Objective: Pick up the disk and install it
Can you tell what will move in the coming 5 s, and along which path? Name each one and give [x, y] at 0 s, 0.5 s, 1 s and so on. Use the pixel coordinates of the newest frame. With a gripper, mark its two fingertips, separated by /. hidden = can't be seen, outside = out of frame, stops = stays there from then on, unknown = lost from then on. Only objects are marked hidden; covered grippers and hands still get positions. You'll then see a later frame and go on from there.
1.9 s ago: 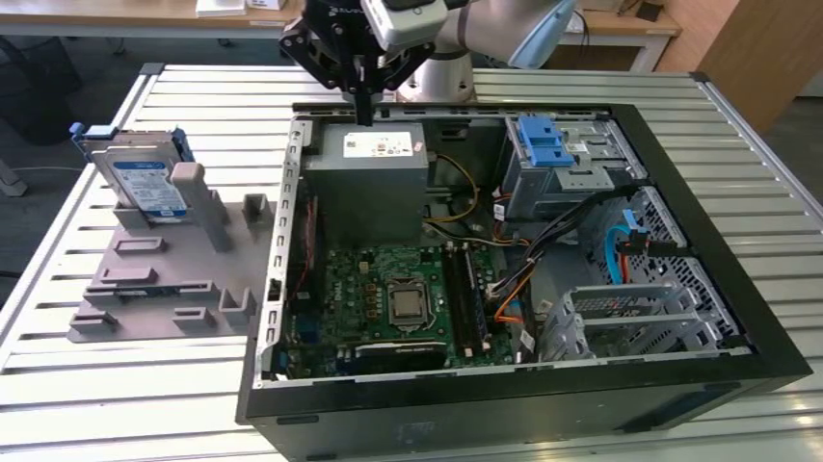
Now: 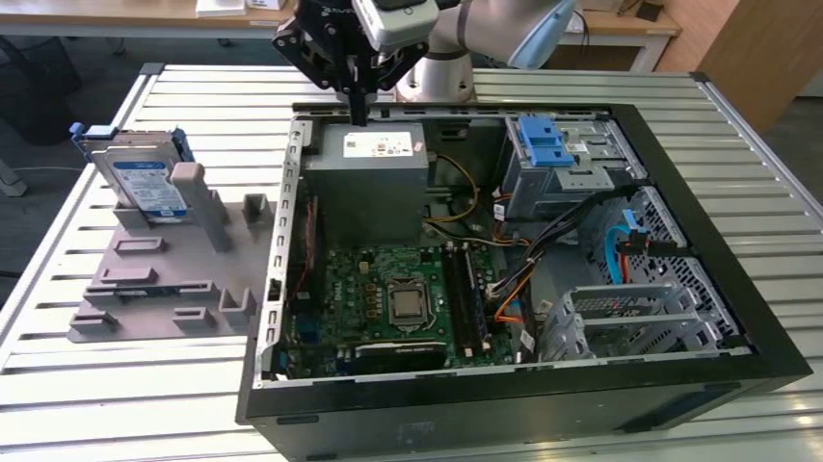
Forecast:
gripper: [363, 123]/[362, 123] [362, 123]/[361, 123] [361, 123]/[360, 123] [359, 123]/[359, 123] [358, 123]/[357, 123] [357, 123]/[357, 123] [356, 123]/[356, 123] [355, 123]/[354, 123] [354, 123]/[353, 123] [345, 123]/[344, 123] [343, 123]/[343, 123]

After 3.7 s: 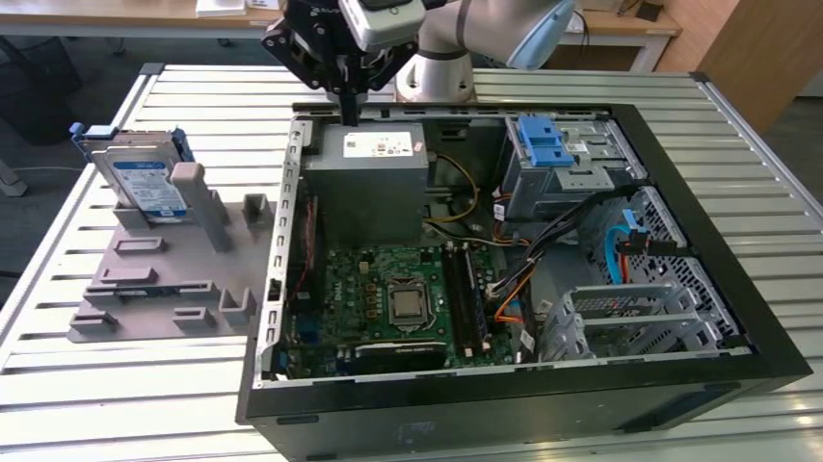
gripper: [355, 123]/[354, 123] [353, 123]/[353, 123] [345, 123]/[344, 123] [343, 123]/[343, 123] [333, 123]/[332, 123] [332, 123]/[331, 123] [331, 123]/[330, 123] [329, 123]/[329, 123] stops

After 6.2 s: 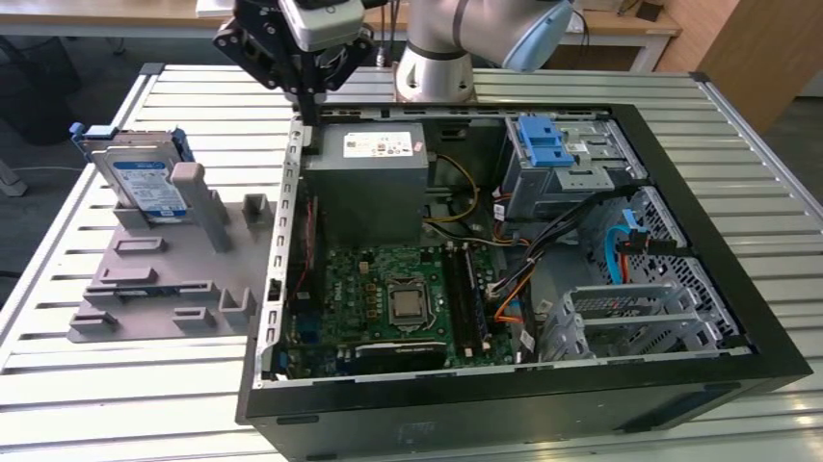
gripper: [316, 123]/[316, 123] [314, 123]/[313, 123] [311, 123]/[311, 123] [309, 123]/[308, 123] [306, 123]/[306, 123] [304, 123]/[303, 123] [301, 123]/[301, 123] [299, 124]/[298, 124] [296, 124]/[296, 124] stops

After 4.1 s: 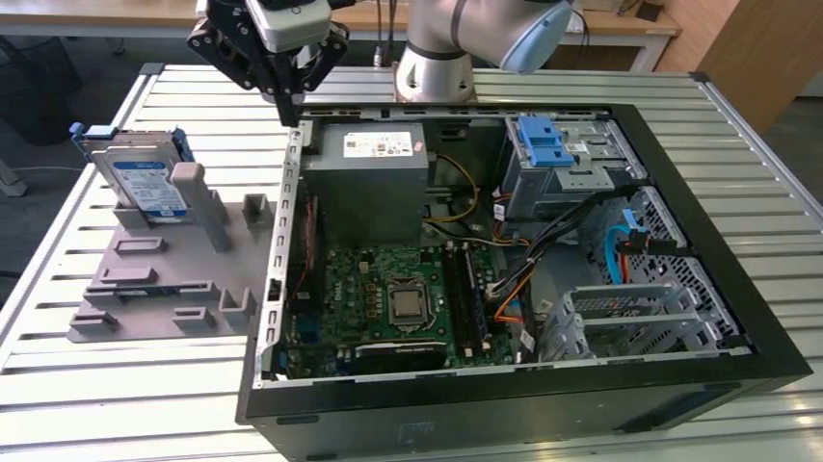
gripper: [296, 124]/[295, 124] [293, 124]/[293, 124] [291, 124]/[290, 124] [277, 124]/[276, 124] [273, 124]/[272, 124] [269, 125]/[269, 125] [266, 125]/[265, 125] [263, 125]/[262, 125] [260, 125]/[259, 125] stops

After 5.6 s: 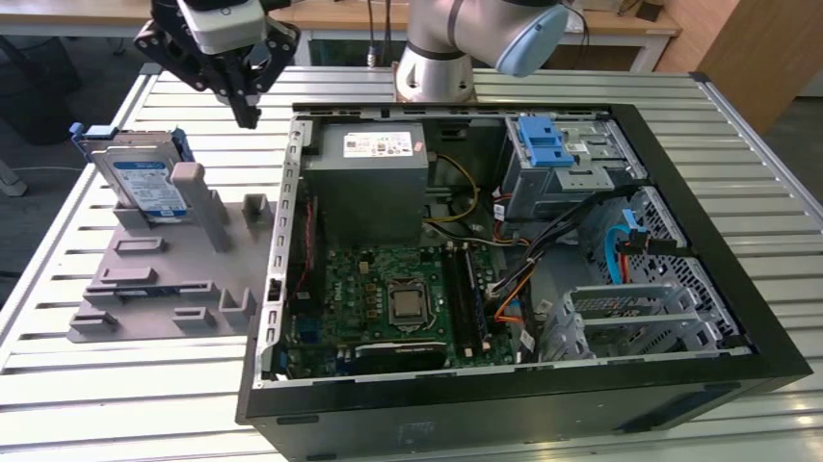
gripper: [254, 125]/[253, 125] [253, 125]/[252, 125] [251, 125]/[251, 125] [250, 125]/[249, 125] [248, 125]/[247, 125] [247, 125]/[246, 125] [246, 125]/[245, 125] [244, 125]/[244, 125] [243, 125]/[242, 125] [241, 126]/[241, 125] [229, 126]/[229, 126]

